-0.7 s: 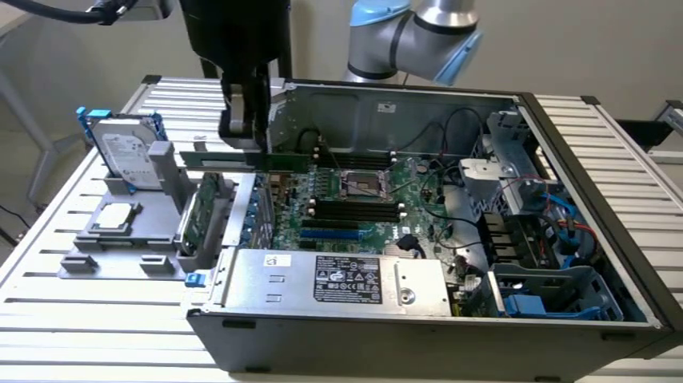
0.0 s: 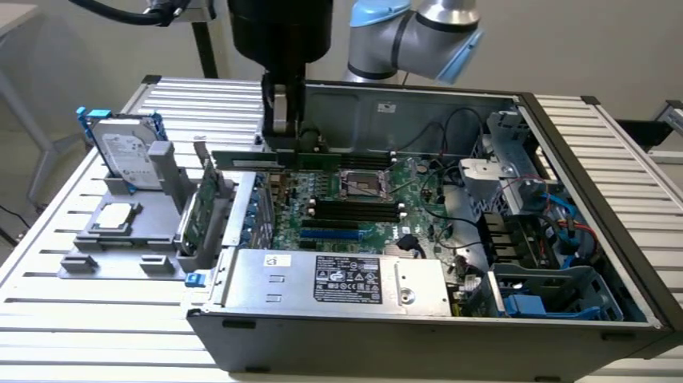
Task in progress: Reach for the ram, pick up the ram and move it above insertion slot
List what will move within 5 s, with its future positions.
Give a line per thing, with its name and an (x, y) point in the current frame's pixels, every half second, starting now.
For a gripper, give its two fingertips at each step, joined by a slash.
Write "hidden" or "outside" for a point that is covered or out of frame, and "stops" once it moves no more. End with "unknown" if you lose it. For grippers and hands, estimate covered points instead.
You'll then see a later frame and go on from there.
green RAM module: (276, 162) (298, 158) (317, 154) (331, 148) (341, 141) (349, 135) (353, 131) (356, 127) (360, 123) (363, 121) (365, 118)
gripper: (296, 160)/(296, 161) (317, 158)/(317, 160) (336, 153)/(336, 155) (349, 147)/(349, 149) (360, 141)/(360, 143) (367, 134)/(368, 136) (371, 129)/(372, 131) (374, 125)/(375, 127) (377, 122)/(377, 124) (379, 119)/(379, 121) (381, 117)/(382, 119)

